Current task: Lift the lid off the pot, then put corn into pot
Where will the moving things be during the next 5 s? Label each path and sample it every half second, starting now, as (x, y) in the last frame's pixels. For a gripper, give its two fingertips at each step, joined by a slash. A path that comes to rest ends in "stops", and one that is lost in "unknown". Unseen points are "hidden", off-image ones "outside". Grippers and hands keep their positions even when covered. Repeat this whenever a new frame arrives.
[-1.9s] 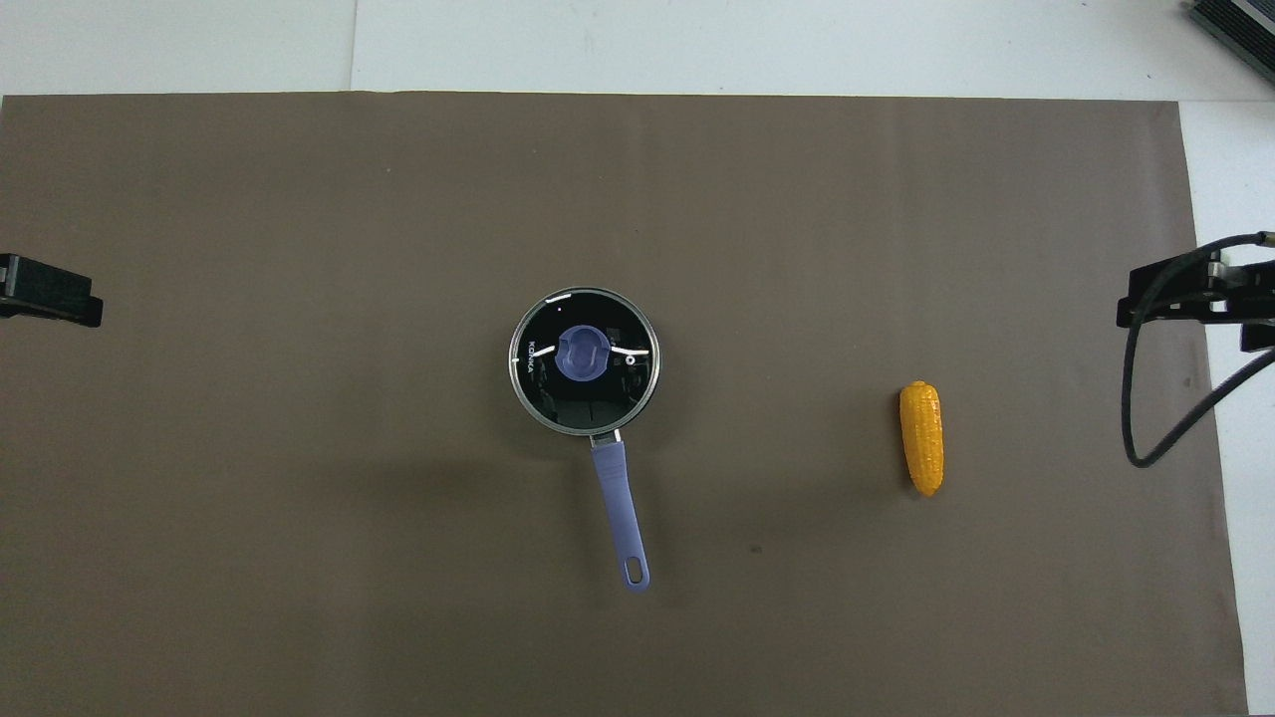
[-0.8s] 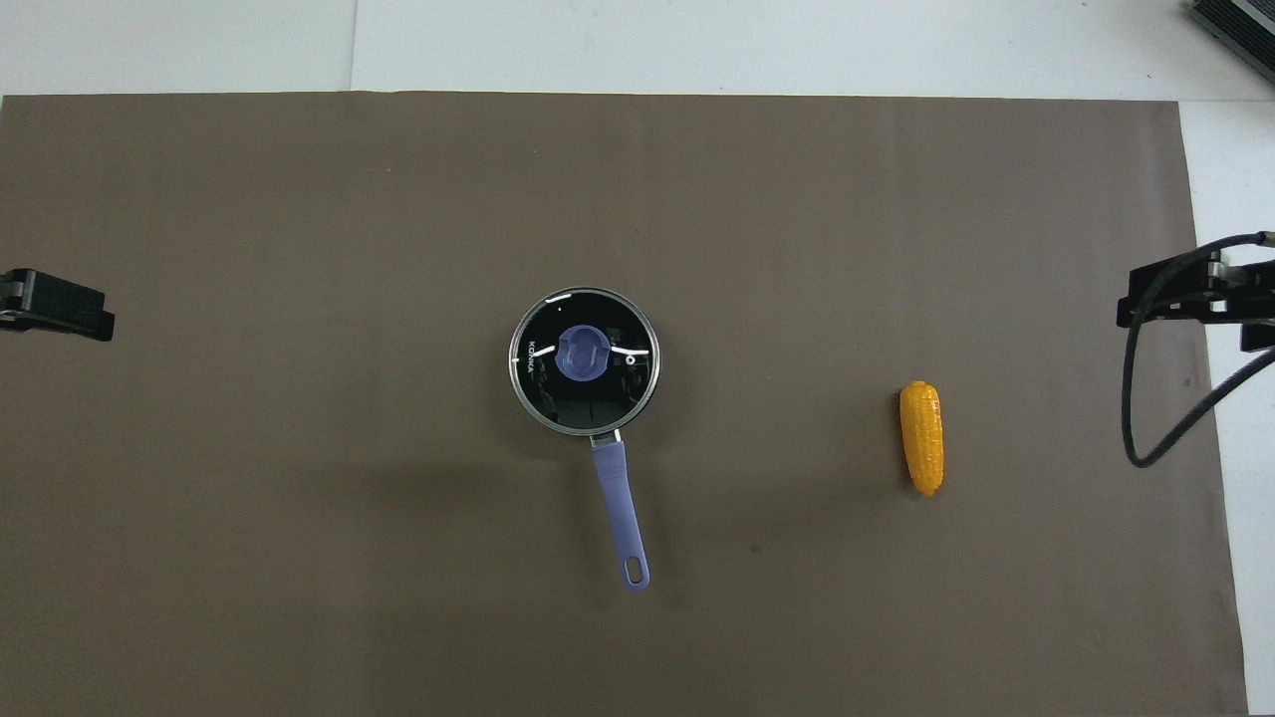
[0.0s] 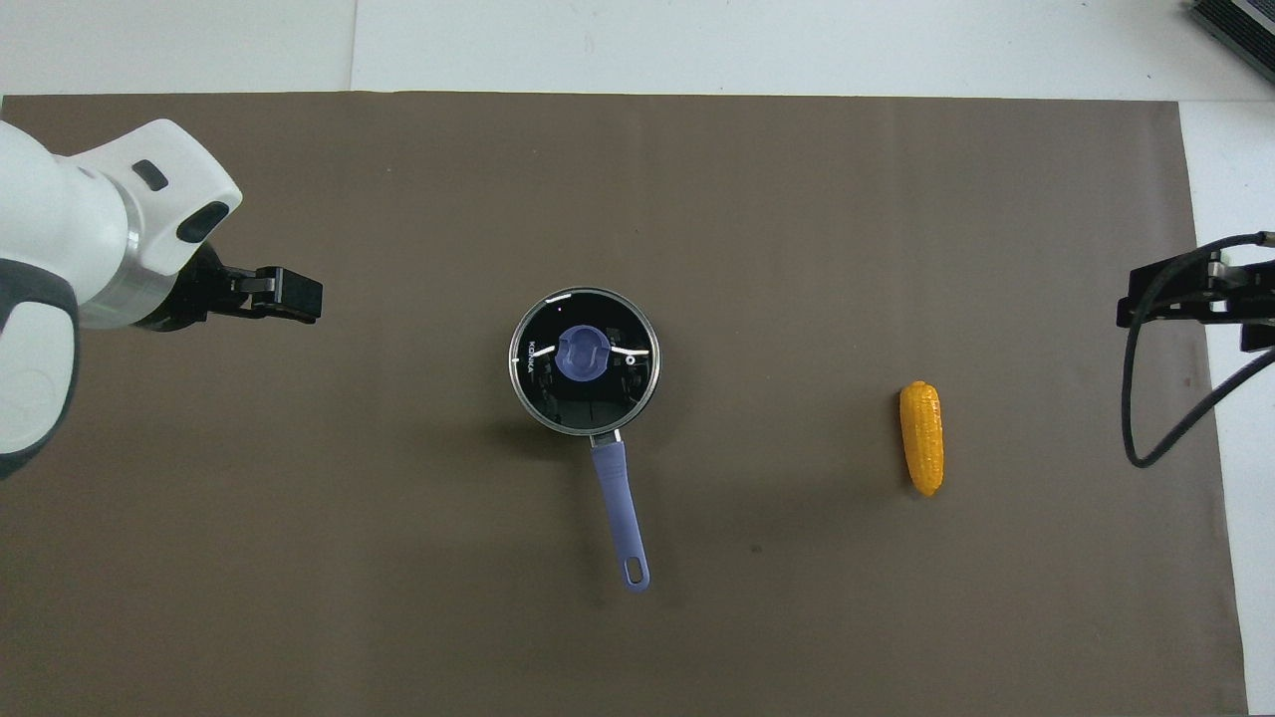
glass lid with blue knob: (584, 361) (584, 361) (584, 361) (584, 361) (584, 361) (584, 361) (584, 361) (584, 361) (580, 359) (563, 349) (483, 326)
robot's left gripper: (301, 309)/(200, 308) (418, 313)/(323, 313) (522, 327)/(435, 327) (587, 346)/(507, 346) (619, 357)/(540, 357) (618, 343)/(539, 345) (617, 345)/(539, 346) (609, 346)/(542, 346) (595, 350)/(550, 349) (578, 335)/(532, 334) (495, 305)/(447, 305)
robot's right gripper: (1243, 336)/(1127, 314) (1243, 336)/(1127, 314) (1243, 336)/(1127, 314) (1243, 336)/(1127, 314) (1250, 338)/(1134, 315) (1213, 325)/(1105, 317) (1036, 316)/(953, 322) (975, 376)/(902, 383) (953, 402)/(884, 409) (940, 422)/(883, 427) (924, 418)/(897, 420)

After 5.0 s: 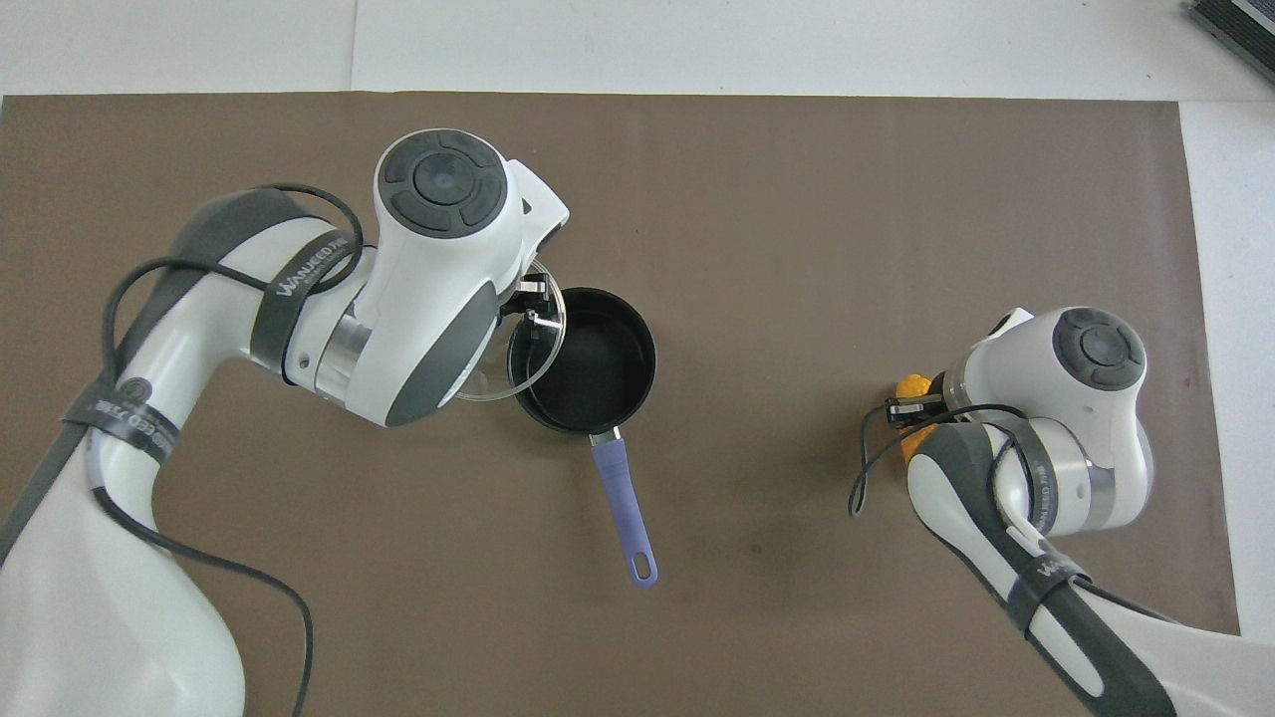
glass lid with blue knob: (488, 327) (369, 313) (263, 319) (206, 353) (210, 377) stops
yellow corn cob: (918, 432) (913, 375) (796, 363) (629, 359) (591, 365) hidden hidden (592, 370) stops
robot's left gripper: (502, 306)/(454, 307) (381, 294)/(331, 292) (266, 302)/(217, 297) (210, 340)/(163, 336) (219, 364)/(175, 360) (225, 368)/(150, 361) (221, 346)/(141, 339) (250, 313)/(165, 308) (203, 309)/(105, 304) (178, 341)/(72, 334) (154, 356)/(42, 351)
robot's right gripper: (924, 420)/(897, 422) (928, 360)/(897, 360) (806, 335)/(773, 333) (644, 335)/(612, 329) (601, 348)/(571, 342) (601, 346)/(572, 340) (615, 362)/(562, 351) (661, 330)/(584, 313) (852, 268)/(758, 251) (1027, 274)/(916, 250) (1241, 341)/(1110, 322)

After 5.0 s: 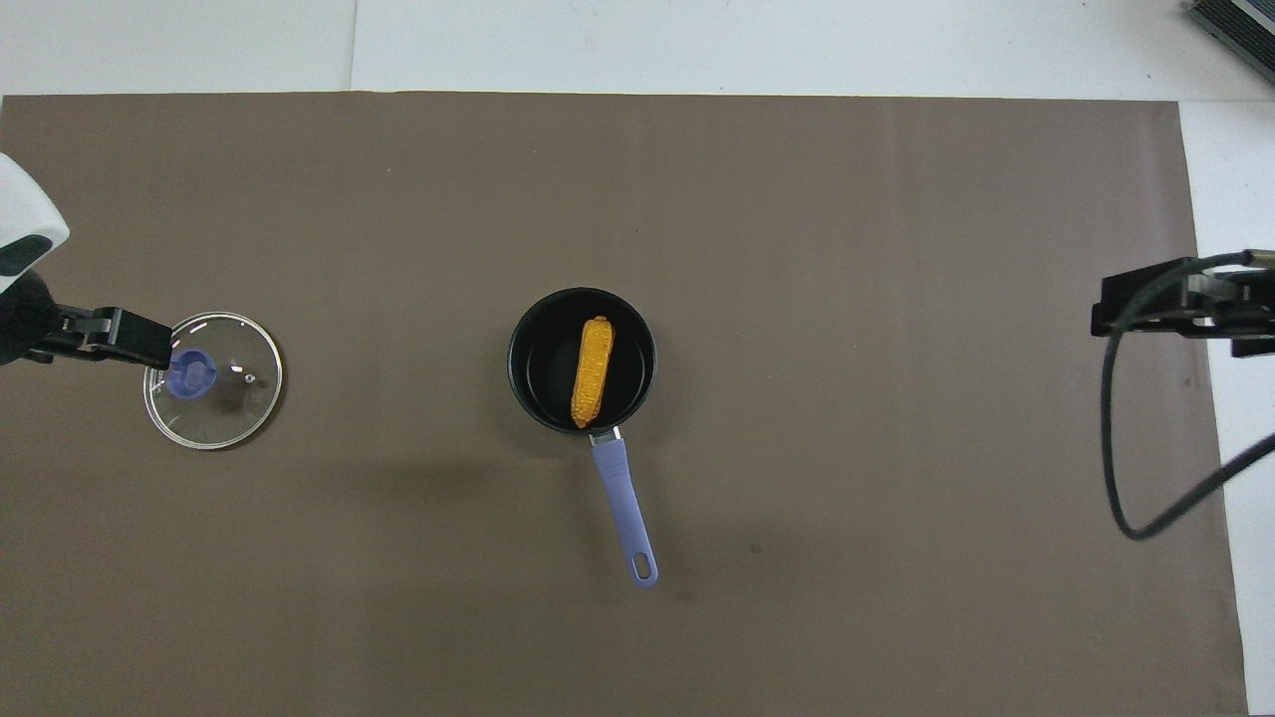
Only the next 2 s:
robot's left gripper: (155, 355)/(44, 350) (130, 370)/(13, 364) stops
robot's right gripper: (1232, 338)/(1102, 319) outside/(1154, 356) (1241, 371)/(1122, 355) (1246, 385)/(1126, 382) (1251, 385)/(1131, 383)

